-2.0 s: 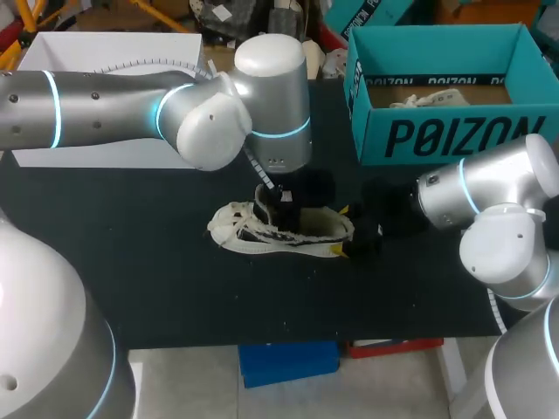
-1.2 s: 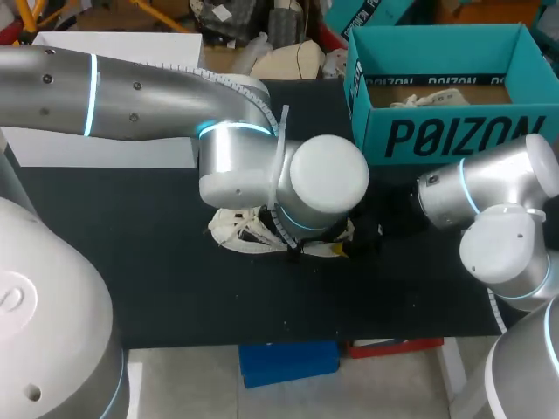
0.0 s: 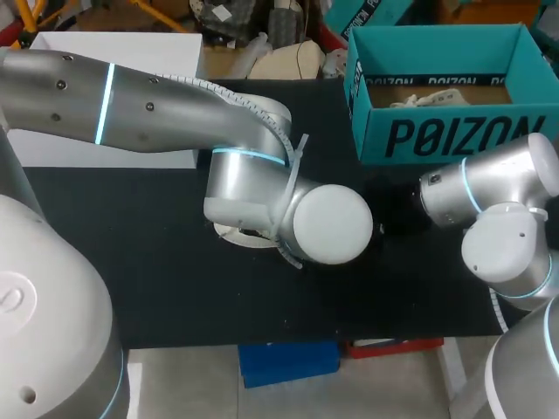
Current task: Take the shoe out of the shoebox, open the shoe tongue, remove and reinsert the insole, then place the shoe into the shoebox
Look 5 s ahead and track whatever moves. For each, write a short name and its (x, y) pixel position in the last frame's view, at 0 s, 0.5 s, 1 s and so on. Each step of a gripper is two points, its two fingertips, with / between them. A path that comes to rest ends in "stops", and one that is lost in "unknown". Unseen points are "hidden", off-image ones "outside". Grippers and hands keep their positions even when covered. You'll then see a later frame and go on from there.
blue and white insole: hidden hidden (292, 222) (294, 223) (297, 225) (298, 225) (299, 225) (303, 222) (324, 200) (345, 179) (340, 164)
robot's left gripper: (290, 230)/(290, 232) (288, 228)/(288, 230) (292, 220)/(292, 222) (301, 225)/(301, 227) (310, 210)/(311, 241) (322, 203)/(321, 243) (333, 219)/(331, 239) (330, 229)/(330, 232) (339, 216)/(339, 219) (378, 161)/(379, 164) (357, 138)/(357, 141)

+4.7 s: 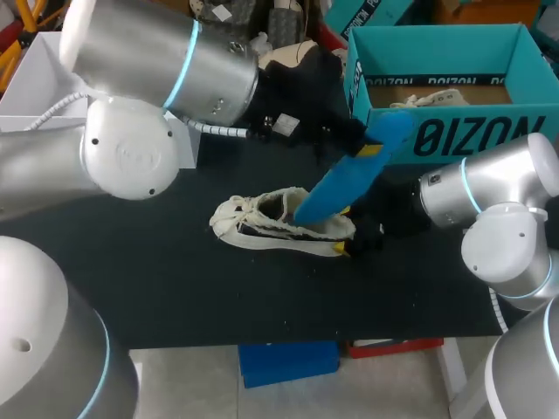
blue and white insole: (354, 170) (333, 164) (329, 133) (337, 103) (349, 82) (354, 78) stops
robot's left gripper: (378, 143)/(379, 145) (351, 139)/(351, 141) (337, 90)/(337, 91) (337, 48)/(336, 49) (351, 21)/(350, 22) (354, 14)/(354, 16) stops
robot's right gripper: (332, 248)/(337, 223) (332, 248)/(337, 223) (332, 248)/(337, 223) (332, 248)/(337, 223) (332, 248)/(337, 223) (337, 253)/(343, 223) (356, 252)/(365, 218) (348, 245)/(356, 210) (338, 239)/(344, 205) stops

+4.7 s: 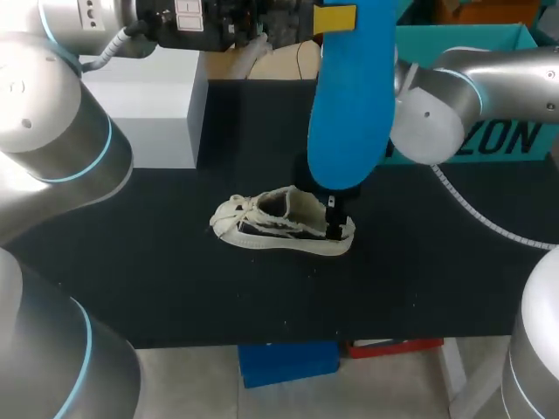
robot's right gripper: (331, 241)/(336, 206) (336, 241)/(342, 207) (340, 244)/(345, 210) (342, 250)/(348, 216) (345, 253)/(351, 220) (349, 256)/(355, 223) (352, 230)/(358, 197) (328, 221)/(331, 186) (309, 216)/(309, 183) (302, 221)/(304, 193) (301, 214)/(301, 210)

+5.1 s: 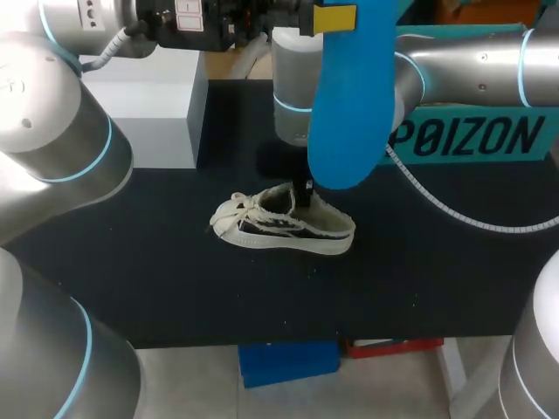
black and cream canvas shoe: (283, 221) (285, 218) (293, 204) (302, 190) (310, 194) (311, 206) stops
robot's right gripper: (301, 212)/(301, 211) (302, 209)/(302, 208) (317, 172)/(318, 171) (325, 185)/(327, 185) (332, 198)/(333, 198) (325, 212)/(330, 211) (294, 182)/(332, 186) (292, 158)/(336, 167) (306, 142)/(342, 161) (319, 135)/(343, 163) (329, 133)/(339, 164)

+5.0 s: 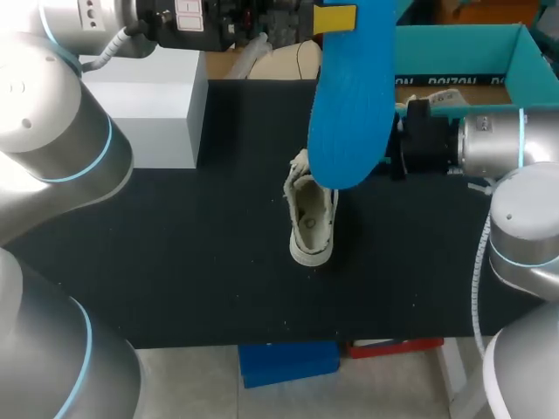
blue and white insole: (354, 78) (360, 68) (356, 107) (339, 155) (337, 163) (325, 189) (307, 227) (304, 237) (302, 240) (302, 232) (291, 230)
robot's left gripper: (354, 14)/(354, 15) (359, 21)/(359, 24) (356, 80)/(356, 83) (340, 127)/(340, 129) (337, 129)/(337, 132) (315, 182)/(314, 185) (304, 215)/(304, 219) (304, 233)/(304, 237) (294, 249)/(294, 253) (294, 246)/(293, 249) (284, 261)/(284, 263)

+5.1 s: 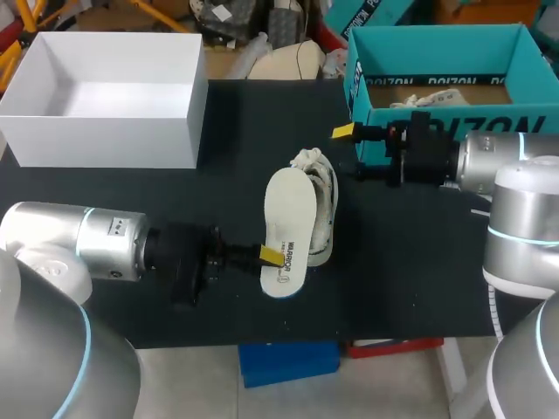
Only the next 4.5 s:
blue and white insole: (288, 230) (290, 227) (283, 221) (287, 193) (295, 179) stops
robot's left gripper: (283, 262)/(283, 264) (288, 265)/(287, 266) (283, 257)/(282, 259) (287, 225)/(286, 226) (297, 213)/(297, 215) stops
robot's right gripper: (332, 136)/(336, 166) (332, 136)/(336, 166) (332, 136)/(336, 166) (332, 136)/(336, 166) (332, 136)/(336, 165) (332, 137)/(335, 165) (321, 144)/(324, 170) (301, 157)/(303, 170) (291, 163)/(293, 174) (292, 167)/(292, 169)

